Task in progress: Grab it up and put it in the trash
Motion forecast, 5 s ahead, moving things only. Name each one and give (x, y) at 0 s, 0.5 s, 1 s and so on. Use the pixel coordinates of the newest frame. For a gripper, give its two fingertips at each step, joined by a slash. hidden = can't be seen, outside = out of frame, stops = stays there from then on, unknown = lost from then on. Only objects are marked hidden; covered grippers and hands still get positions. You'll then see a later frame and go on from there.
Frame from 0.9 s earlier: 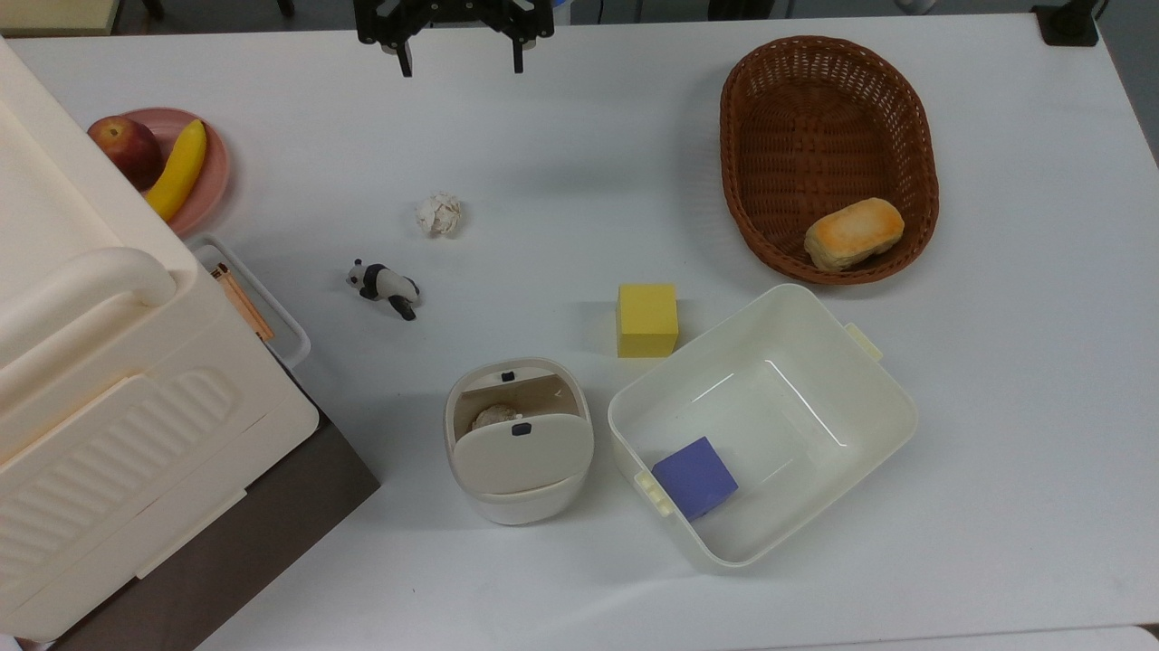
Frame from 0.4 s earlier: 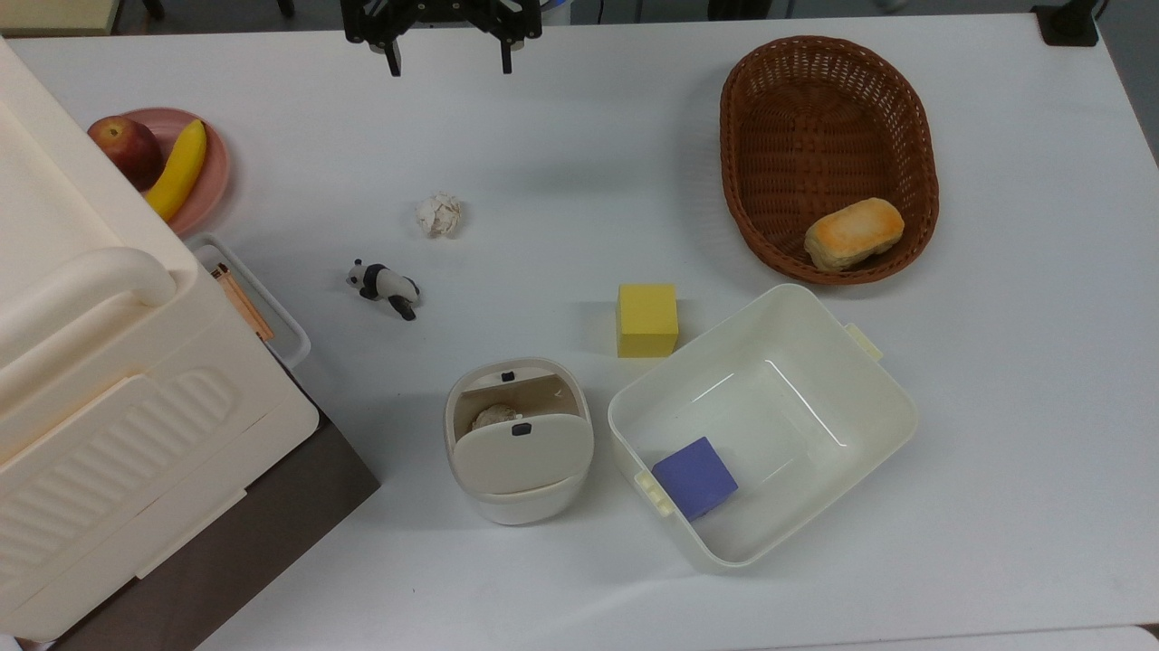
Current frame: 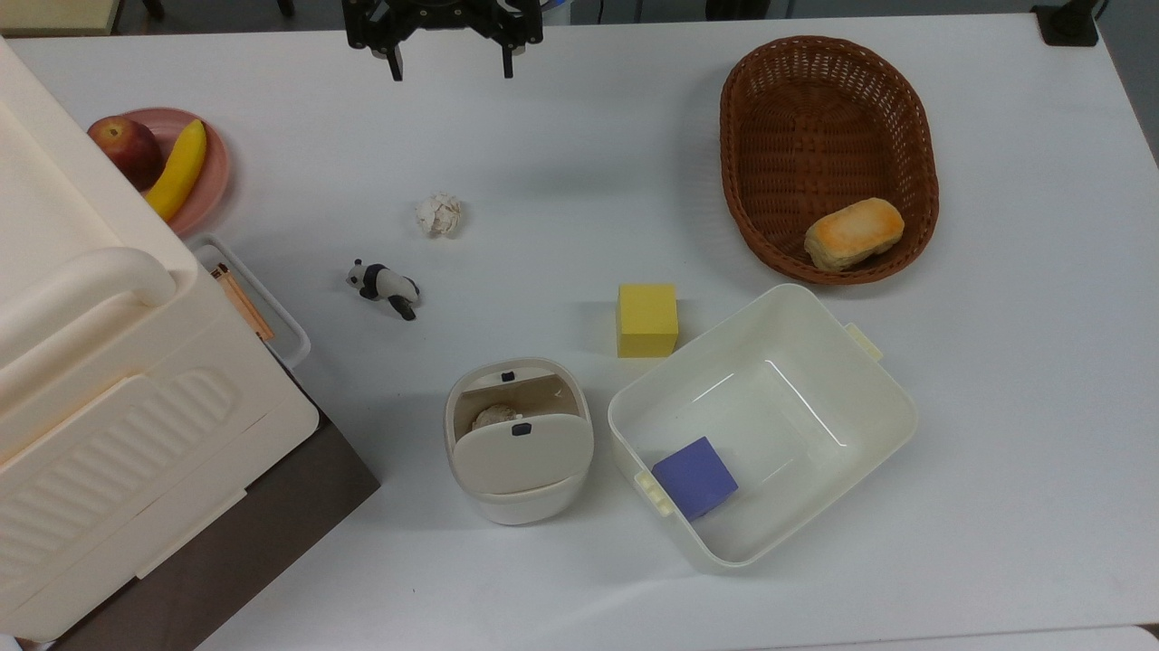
crumpled white paper ball: (440, 215) (440, 215) (440, 215) (440, 215) (440, 215) (439, 219) (436, 228) (469, 266) (510, 332) (520, 398) (514, 420)
black two-finger gripper: (398, 80)/(509, 76) (409, 85)/(500, 79) (405, 127)/(490, 118) (401, 176)/(478, 167) (402, 210)/(470, 204) (419, 223)/(455, 220) (426, 232)/(447, 230) (458, 276)/(482, 274) (493, 342)/(530, 343) (488, 383)/(562, 390) (476, 295)/(585, 305)

